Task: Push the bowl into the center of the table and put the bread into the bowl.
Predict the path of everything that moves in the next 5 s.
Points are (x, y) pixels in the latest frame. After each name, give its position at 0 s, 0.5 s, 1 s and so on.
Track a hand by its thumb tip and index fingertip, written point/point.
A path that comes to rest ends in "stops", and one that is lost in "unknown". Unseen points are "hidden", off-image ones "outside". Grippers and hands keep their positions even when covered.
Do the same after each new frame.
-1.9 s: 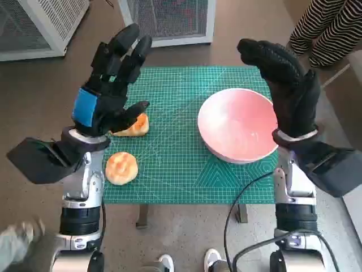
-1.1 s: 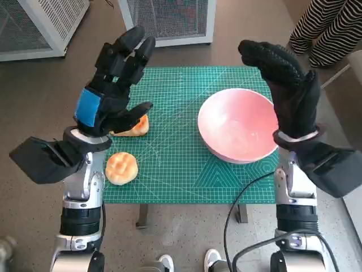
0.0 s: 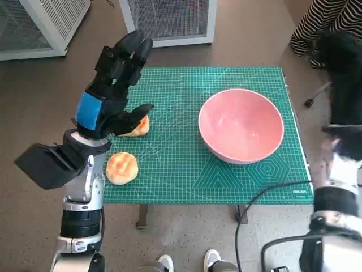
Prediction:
pink bowl: (240, 126) (240, 126) (240, 126) (231, 127) (219, 129) (205, 128) (200, 130) stops
left robot hand: (152, 106)/(150, 40) (150, 107)/(147, 45) (147, 108)/(144, 47) (142, 110)/(139, 49) (137, 113)/(134, 52) (131, 114)/(126, 54) (130, 114)/(123, 56) (124, 113)/(112, 52) (114, 110)/(100, 44) (115, 115)/(110, 51) (122, 121)/(127, 71)
right robot hand: (361, 65)/(320, 37) (357, 84)/(326, 75) (332, 93)/(306, 90) (313, 92)/(287, 90) (294, 88)/(269, 86) (281, 78)/(254, 77) (268, 72)/(243, 74) (289, 51)/(255, 48) (316, 41)/(264, 24) (334, 51)/(265, 21) (339, 57)/(268, 24)

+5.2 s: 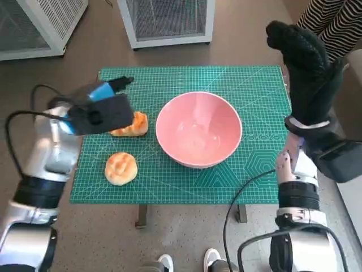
long bread roll: (128, 124) (128, 124) (128, 124) (129, 124) (128, 126) (129, 100) (150, 79) (186, 92) (200, 109) (200, 119) (196, 144)
left robot hand: (123, 123)/(133, 79) (128, 130)/(139, 95) (130, 137)/(139, 104) (132, 136)/(136, 110) (130, 136)/(135, 114) (127, 113)/(135, 86) (141, 94)/(156, 61) (172, 106)/(196, 75) (186, 120)/(212, 93) (186, 124)/(214, 94) (183, 127)/(211, 82)
right robot hand: (341, 58)/(270, 24) (340, 59)/(270, 26) (344, 59)/(273, 26) (342, 65)/(271, 32) (339, 66)/(268, 32) (338, 66)/(268, 32) (336, 66)/(266, 33) (334, 65)/(264, 34) (334, 68)/(265, 36) (337, 70)/(266, 39) (339, 70)/(268, 39)

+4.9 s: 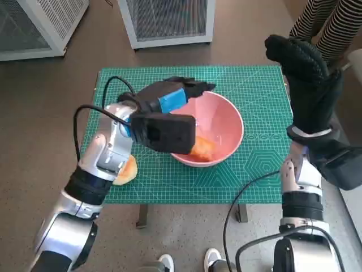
long bread roll: (195, 145) (197, 138) (199, 139) (197, 144) (196, 145) stops
round bread bun: (122, 168) (122, 168) (122, 168) (122, 168) (122, 168) (122, 168) (122, 168) (122, 165) (122, 166) (125, 155) (134, 127)
left robot hand: (186, 126)/(215, 86) (171, 129)/(196, 69) (135, 146)/(155, 83) (117, 172)/(136, 113) (114, 181)/(132, 127) (115, 180)/(133, 136) (117, 179)/(135, 140) (120, 180)/(136, 149) (121, 180)/(135, 155) (123, 169)/(137, 143) (130, 141)/(146, 113)
right robot hand: (339, 70)/(269, 39) (335, 71)/(266, 40) (335, 71)/(266, 41) (333, 72)/(264, 42) (332, 72)/(263, 42) (332, 72)/(263, 42) stops

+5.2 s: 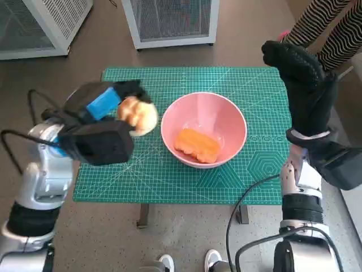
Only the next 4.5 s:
round bread bun: (137, 116) (185, 108) (201, 109) (205, 114) (207, 120) (208, 124) stops
left robot hand: (134, 130)/(149, 101) (177, 122)/(200, 96) (192, 123)/(217, 99) (197, 118)/(219, 88) (199, 108)/(218, 65) (194, 95)/(202, 41) (177, 79)/(173, 20) (162, 76)/(158, 13) (154, 81)/(152, 18) (154, 84)/(153, 21)
right robot hand: (334, 73)/(265, 44) (334, 73)/(265, 45) (335, 75)/(266, 46) (336, 75)/(267, 47) (336, 75)/(268, 46) (336, 72)/(267, 43) (333, 62)/(261, 34) (327, 52)/(253, 24) (320, 46)/(247, 21) (318, 43)/(245, 19)

